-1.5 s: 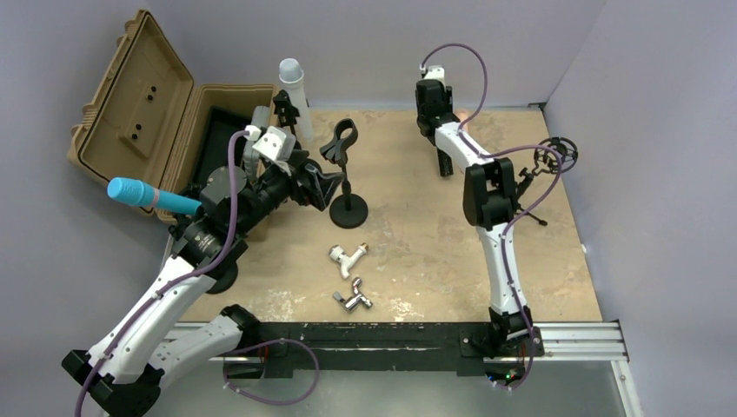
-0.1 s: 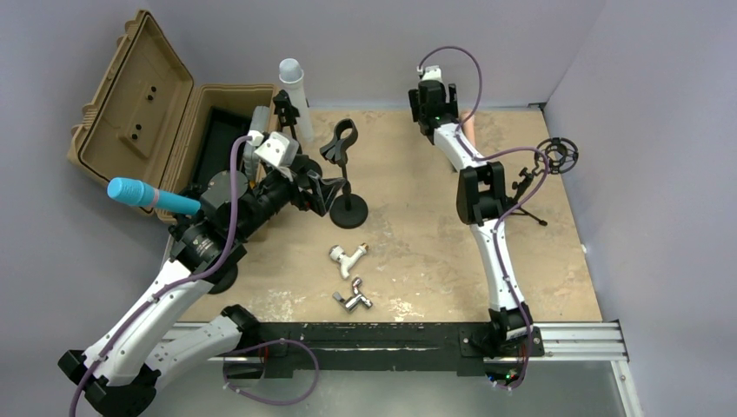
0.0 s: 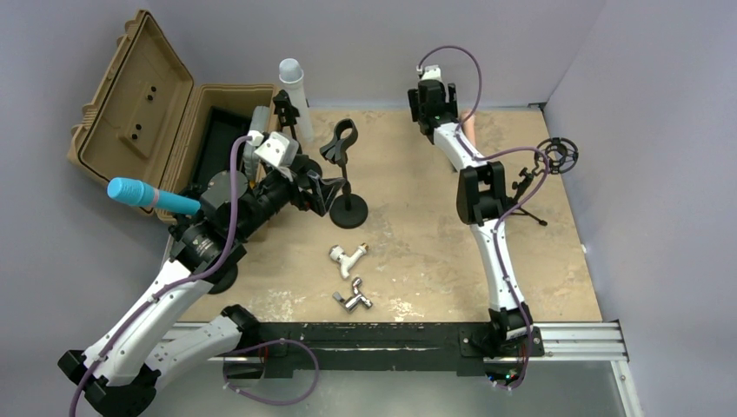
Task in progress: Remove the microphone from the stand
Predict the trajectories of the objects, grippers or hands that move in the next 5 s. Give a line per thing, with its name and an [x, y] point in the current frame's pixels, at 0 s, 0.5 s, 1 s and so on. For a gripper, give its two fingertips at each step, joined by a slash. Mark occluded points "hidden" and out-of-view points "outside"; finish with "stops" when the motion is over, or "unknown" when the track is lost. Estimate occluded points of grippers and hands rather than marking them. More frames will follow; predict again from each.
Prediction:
black stand with ring holder: [346, 177] [346, 177] [346, 177] [346, 177] [346, 177] [346, 178] [346, 180] [347, 185] [360, 190] [394, 195] [428, 199]
robot's left gripper: [309, 157]/[343, 178] [297, 154]/[333, 175] [289, 155]/[326, 175] [291, 155]/[328, 175] [291, 155]/[328, 175] [290, 155]/[327, 175] [291, 155]/[328, 175] [293, 156]/[330, 175] stops
robot's right gripper: [424, 110]/[450, 106] [402, 96]/[433, 96] [357, 166]/[372, 164] [346, 144]/[358, 146] [337, 142]/[346, 144] [337, 142]/[343, 144] [343, 151]/[347, 151] [343, 169]/[347, 170] [344, 169]/[350, 170] [403, 170]/[410, 173] [443, 184]/[450, 188]

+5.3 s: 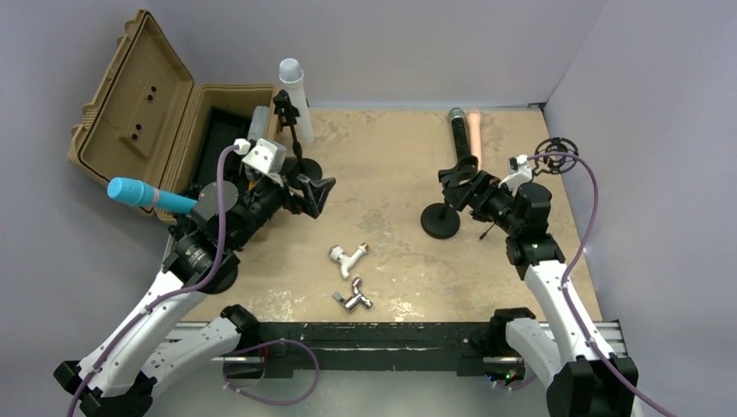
white microphone: [296, 100] [296, 100] [296, 100] [296, 97] [297, 95] [303, 99] [319, 106] [352, 118] [357, 122] [358, 122] [364, 123]
black stand with clip holder: [297, 143] [297, 143] [297, 143] [297, 143] [297, 143] [298, 145] [311, 153] [348, 163] stops
robot's left gripper: [298, 158]/[333, 178] [269, 157]/[309, 178] [241, 156]/[285, 178] [229, 154]/[275, 170] [236, 152]/[282, 168] [246, 151]/[290, 167] [268, 151]/[309, 170] [307, 151]/[341, 175] [318, 141]/[342, 164] [326, 116]/[347, 146] [344, 133]/[349, 139]
robot's right gripper: [444, 190]/[465, 197] [473, 155]/[505, 164] [416, 88]/[454, 84] [304, 86]/[339, 74] [283, 82]/[320, 76] [288, 75]/[300, 72] [306, 94]/[317, 83] [339, 119]/[345, 103] [341, 125]/[344, 109] stops

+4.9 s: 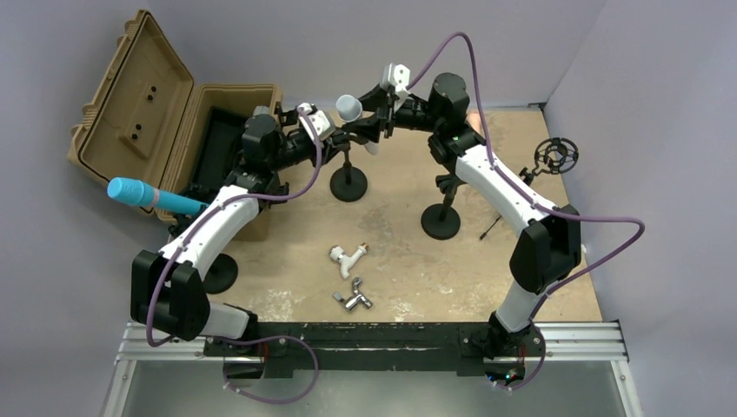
white microphone: [359, 123] [385, 122] [410, 120] [434, 121] [440, 141] [444, 144] [448, 143] [448, 143] hidden [448, 143] [448, 143]
robot's left gripper: [344, 133]/[349, 141] [341, 136]/[348, 144] [326, 140]/[339, 150] [311, 144]/[341, 163] [281, 139]/[318, 155] [284, 140]/[320, 157] [285, 143]/[322, 159] [278, 141]/[316, 157] [272, 140]/[311, 154] stops
robot's right gripper: [342, 125]/[345, 109] [347, 107]/[355, 95] [414, 26]/[432, 24] [426, 89]/[440, 89] [435, 114]/[448, 112] [434, 128]/[447, 126] [430, 125]/[453, 121] [419, 70]/[447, 71] [339, 133]/[352, 130] [330, 139]/[338, 141] [329, 136]/[336, 141]

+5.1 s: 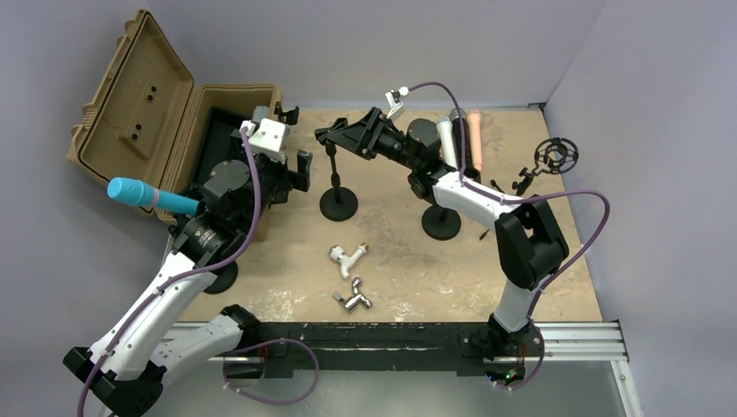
black stand with clip holder: [336, 173] [336, 173] [338, 183] [339, 185] [339, 186] [344, 188] [356, 194] [362, 196] stops
robot's left gripper: [270, 140]/[310, 153] [270, 140]/[310, 153] [271, 140]/[311, 153] [274, 142]/[313, 155] [274, 142]/[313, 155] [275, 143]/[313, 155] [277, 143]/[315, 156] [278, 146]/[316, 160] [243, 167]/[286, 178] [170, 218]/[217, 209] [141, 231]/[185, 203]
robot's right gripper: [328, 135]/[335, 140] [327, 134]/[331, 137] [332, 154]/[337, 157] [333, 154]/[338, 156] [334, 159]/[340, 160] [337, 161]/[344, 162] [348, 169]/[356, 169] [353, 173]/[363, 172] [355, 166]/[376, 158] [378, 147]/[400, 132] [383, 152]/[405, 137]

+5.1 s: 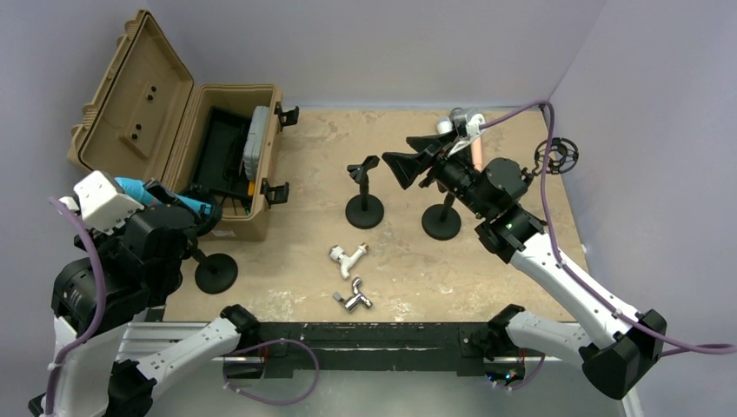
blue microphone: [158, 198] [158, 198] [156, 195] [143, 178] [140, 163] [219, 170] [300, 185] [301, 185] [317, 154] [353, 103] [423, 70]
robot's left gripper: [132, 229]/[174, 198] [149, 216]/[177, 193] [154, 213]/[174, 193] [147, 198]/[159, 186] [110, 163]/[125, 151] [280, 154]/[290, 156] [311, 183]/[316, 183] [311, 181]/[317, 181] [306, 181]/[320, 183] [249, 194]/[281, 203] [206, 217]/[246, 223]
robot's right gripper: [385, 153]/[407, 138] [388, 152]/[410, 138] [387, 156]/[408, 143] [387, 157]/[408, 144] [384, 158]/[405, 146] [367, 184]/[380, 160] [327, 216]/[332, 193] [307, 231]/[311, 212] [298, 215]/[300, 209] [334, 141]/[342, 136] [415, 77]/[425, 77]

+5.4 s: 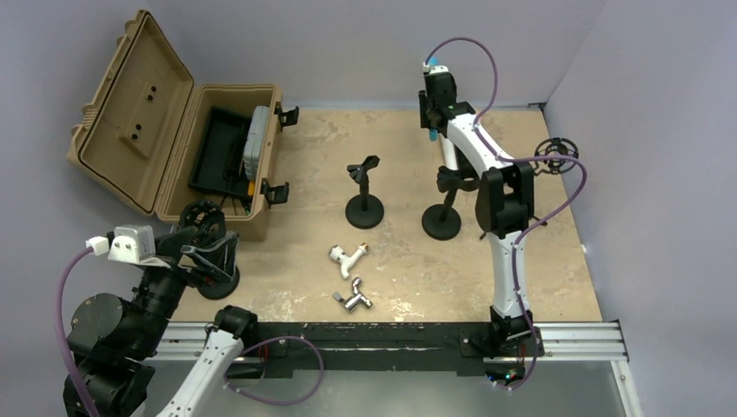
blue microphone: [433, 100] [434, 111] [432, 125] [432, 134] stops
black round-base stand with shock mount: [208, 250] [208, 250] [208, 250] [208, 250] [208, 250] [208, 250] [208, 250] [208, 250] [214, 249] [247, 240] [274, 229]
robot's left gripper: [193, 226]/[236, 231] [184, 228]/[229, 233] [179, 231]/[225, 236] [169, 237]/[216, 233] [166, 240]/[213, 231] [126, 265]/[167, 251] [118, 271]/[159, 256] [122, 269]/[163, 255] [125, 269]/[166, 255] [135, 266]/[177, 252] [174, 247]/[215, 239]
robot's right gripper: [428, 120]/[437, 119] [429, 130]/[438, 128] [429, 138]/[439, 137] [426, 134]/[442, 132] [385, 81]/[411, 76] [253, 208]/[264, 171] [190, 243]/[208, 208] [188, 251]/[205, 221] [193, 242]/[197, 234] [219, 236]/[223, 228] [264, 220]/[269, 213]

